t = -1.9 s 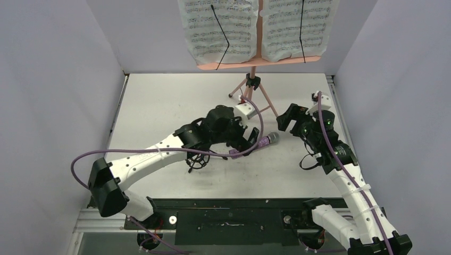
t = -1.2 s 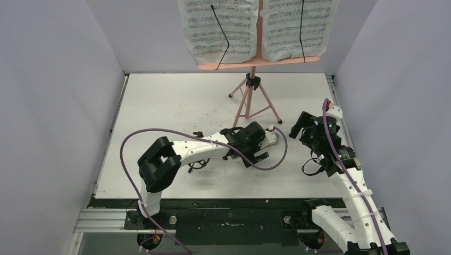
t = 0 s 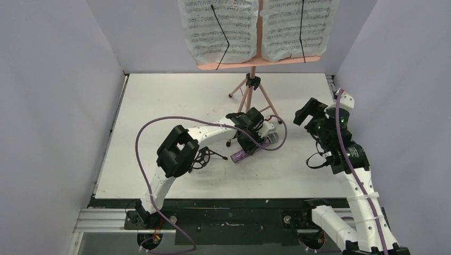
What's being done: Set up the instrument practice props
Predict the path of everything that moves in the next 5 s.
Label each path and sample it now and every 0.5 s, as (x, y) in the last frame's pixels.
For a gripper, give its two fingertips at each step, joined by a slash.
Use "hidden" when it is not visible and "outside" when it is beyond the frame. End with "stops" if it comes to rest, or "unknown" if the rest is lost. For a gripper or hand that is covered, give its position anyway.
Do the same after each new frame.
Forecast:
purple glitter microphone: (255, 147) (256, 141) (261, 126) (263, 120) (264, 117) (267, 115) (262, 116) (250, 120) (227, 127) (224, 132) (222, 136)
robot's left gripper: (248, 149)/(252, 154) (249, 143)/(254, 149) (254, 131)/(259, 136) (258, 122)/(263, 128) (259, 123)/(263, 129) (256, 121)/(261, 129) (244, 109)/(252, 130) (236, 110)/(244, 136) (234, 119)/(239, 141) (232, 124)/(235, 140) (224, 121)/(229, 132)
robot's right gripper: (298, 112)/(318, 121) (297, 105)/(317, 113) (288, 100)/(306, 106) (269, 103)/(282, 102) (255, 103)/(262, 101) (258, 103)/(262, 101) (258, 102)/(264, 97) (237, 115)/(242, 106) (213, 126)/(216, 116) (212, 131)/(214, 120) (215, 122)/(227, 99)

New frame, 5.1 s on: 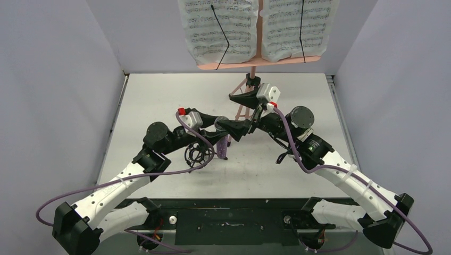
purple glitter microphone: (222, 137) (211, 134) (201, 132) (189, 132) (189, 140) (190, 147) (190, 151) (190, 152) (190, 153) (191, 153) (194, 154)
robot's left gripper: (223, 119)/(228, 130) (220, 113)/(226, 124) (203, 102)/(212, 113) (185, 121)/(194, 135) (179, 140)/(187, 155) (189, 143)/(196, 157) (190, 140)/(197, 154) (190, 141)/(197, 155) (191, 142)/(198, 156) (191, 143)/(198, 157) (197, 145)/(202, 159)
robot's right gripper: (217, 121)/(229, 97) (222, 119)/(235, 95) (224, 127)/(236, 104) (224, 128)/(237, 106) (223, 130)/(236, 108) stops

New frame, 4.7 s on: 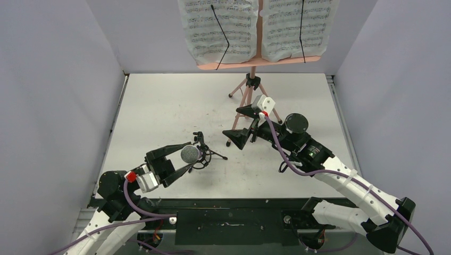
robot's left gripper: (193, 144)/(199, 158) (198, 145)/(203, 159) (201, 146)/(205, 160) (202, 147)/(207, 159) (202, 147)/(207, 159) (197, 141)/(207, 157) (200, 131)/(212, 156) (197, 108)/(215, 132) (174, 91)/(198, 96) (151, 100)/(172, 95) (143, 120)/(163, 112)
robot's right gripper: (223, 131)/(235, 109) (223, 131)/(235, 109) (223, 131)/(235, 109) (223, 131)/(235, 110) (223, 131)/(236, 110) (223, 131)/(236, 110) (223, 131)/(236, 110) (226, 127)/(239, 106) (242, 113)/(258, 97) (264, 111)/(281, 105) (289, 122)/(308, 125)

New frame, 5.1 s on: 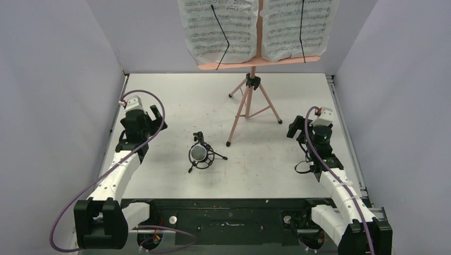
robot's left gripper: (143, 127)/(162, 119) (140, 135)/(159, 125) (142, 140)/(161, 131) (145, 132)/(165, 125) (142, 133)/(164, 131) (147, 136)/(169, 137) (149, 135)/(170, 136) (151, 135)/(171, 137) (154, 133)/(174, 135) (154, 128)/(174, 130) (154, 129)/(174, 131)
robot's right gripper: (291, 125)/(310, 129) (297, 130)/(315, 137) (300, 131)/(315, 143) (303, 129)/(316, 142) (307, 130)/(324, 141) (307, 141)/(325, 150) (306, 139)/(324, 148) (305, 134)/(323, 142) (302, 132)/(321, 139) (298, 133)/(317, 138) (294, 127)/(313, 130)

